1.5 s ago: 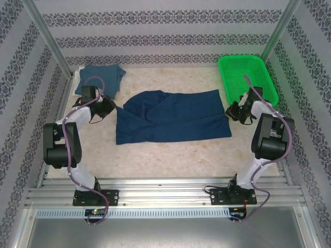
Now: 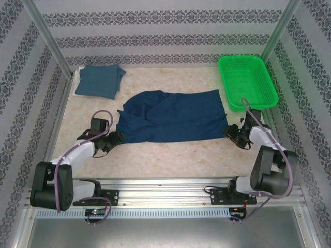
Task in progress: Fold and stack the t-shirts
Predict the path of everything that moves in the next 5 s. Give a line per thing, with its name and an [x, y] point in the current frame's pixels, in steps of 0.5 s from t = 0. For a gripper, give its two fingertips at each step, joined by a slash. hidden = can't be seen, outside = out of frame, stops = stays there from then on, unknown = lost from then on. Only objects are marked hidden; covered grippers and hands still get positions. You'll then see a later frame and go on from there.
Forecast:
navy t-shirt: [173, 117] [172, 117] [172, 117] [171, 118] [171, 118] [171, 119] [170, 122] [169, 126] stops
robot's left gripper: [115, 145]/[122, 139] [116, 144]/[117, 144] [117, 139]/[117, 139] [113, 141]/[114, 141] [115, 143]/[115, 142] [112, 140]/[113, 140] [108, 150]/[108, 149] [93, 153]/[107, 140] [120, 139]/[128, 136] [124, 144]/[134, 141] [119, 144]/[129, 140]
robot's right gripper: [225, 135]/[232, 141] [227, 139]/[230, 141] [228, 133]/[228, 133] [228, 132]/[235, 139] [223, 132]/[229, 138] [228, 134]/[228, 134] [231, 142]/[231, 142] [232, 131]/[240, 138] [219, 124]/[229, 129] stops

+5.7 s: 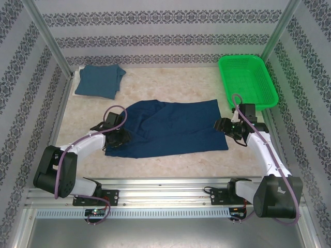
robot's left gripper: [123, 141]/[128, 138] [127, 139]/[127, 139] [132, 118]/[133, 117] [128, 120]/[138, 114] [114, 110]/[128, 102] [125, 90]/[136, 86] [136, 98]/[147, 96] [138, 101]/[146, 100] [144, 105]/[144, 105] [136, 92]/[136, 92] [130, 92]/[131, 92]
robot's right gripper: [217, 126]/[226, 131] [217, 127]/[226, 131] [217, 127]/[226, 131] [215, 129]/[224, 133] [215, 112]/[225, 116] [211, 95]/[219, 98] [211, 99]/[219, 102] [211, 101]/[219, 103] stops

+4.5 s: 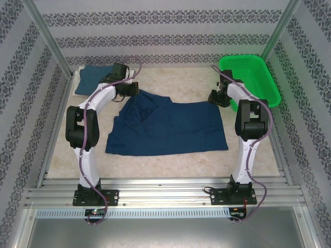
robot's left gripper: [136, 92]/[136, 92] [130, 92]/[130, 92] [110, 95]/[124, 92] [137, 66]/[147, 68] [140, 90]/[147, 93] [140, 90]/[145, 92] [141, 92]/[143, 92] [140, 89]/[140, 89] [134, 75]/[135, 75] [129, 79]/[129, 79] [125, 73]/[125, 73]

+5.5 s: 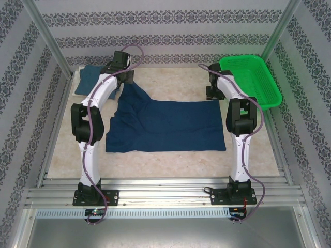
navy t-shirt: [163, 122] [163, 122] [163, 122] [162, 121] [161, 121] [161, 121] [162, 121] [162, 121] [163, 122] [164, 126] [164, 130]
robot's left gripper: [125, 77]/[125, 77] [123, 75]/[123, 75] [122, 73]/[122, 73] [116, 71]/[116, 71] [119, 72]/[119, 72] [119, 72]/[119, 72] [119, 73]/[119, 73] [118, 76]/[118, 76] [106, 80]/[107, 80] [101, 99]/[101, 99] [103, 113]/[104, 113]
robot's right gripper: [212, 99]/[219, 99] [213, 101]/[219, 101] [216, 100]/[216, 100] [220, 94]/[220, 94] [212, 98]/[219, 97] [213, 100]/[217, 99] [214, 100]/[214, 100] [218, 93]/[218, 93] [221, 99]/[221, 99] [223, 107]/[223, 107] [223, 116]/[223, 116]

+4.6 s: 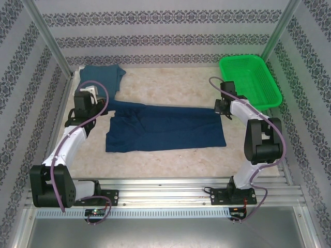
robot's left gripper: [102, 102]/[102, 102] [103, 114]/[104, 114] [106, 122]/[106, 122] [107, 128]/[107, 127] [96, 130]/[106, 124] [109, 108]/[119, 104] [119, 106]/[122, 104] [116, 101]/[117, 101] [113, 99]/[122, 95] [127, 115]/[133, 114] [123, 117]/[131, 117]
robot's right gripper: [223, 109]/[223, 109] [223, 117]/[223, 117] [222, 122]/[229, 123] [204, 104]/[214, 106] [203, 121]/[211, 124] [197, 116]/[207, 118] [191, 123]/[199, 125] [192, 122]/[200, 125] [186, 121]/[197, 123] [178, 121]/[187, 122] [179, 122]/[188, 123]

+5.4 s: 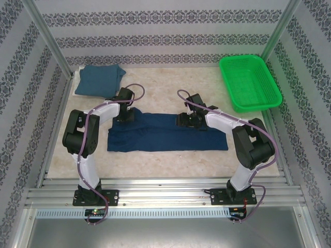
navy t-shirt: [166, 132] [166, 132] [166, 132] [166, 131] [165, 131] [164, 130] [163, 129] [163, 129] [163, 129] [163, 128] [163, 126]
robot's left gripper: [126, 119]/[128, 119] [126, 116]/[127, 116] [119, 121]/[131, 121] [112, 114]/[122, 114] [106, 106]/[123, 103] [122, 110]/[133, 110] [128, 117]/[135, 118] [128, 130]/[134, 130] [126, 123]/[138, 122] [120, 120]/[130, 117] [116, 110]/[128, 108]
robot's right gripper: [179, 123]/[188, 123] [180, 123]/[189, 124] [178, 125]/[187, 126] [169, 125]/[177, 125] [170, 126]/[179, 126] [173, 127]/[182, 127] [175, 129]/[184, 129] [177, 129]/[185, 129] [180, 127]/[189, 128] [195, 124]/[204, 127] [201, 136]/[211, 138]

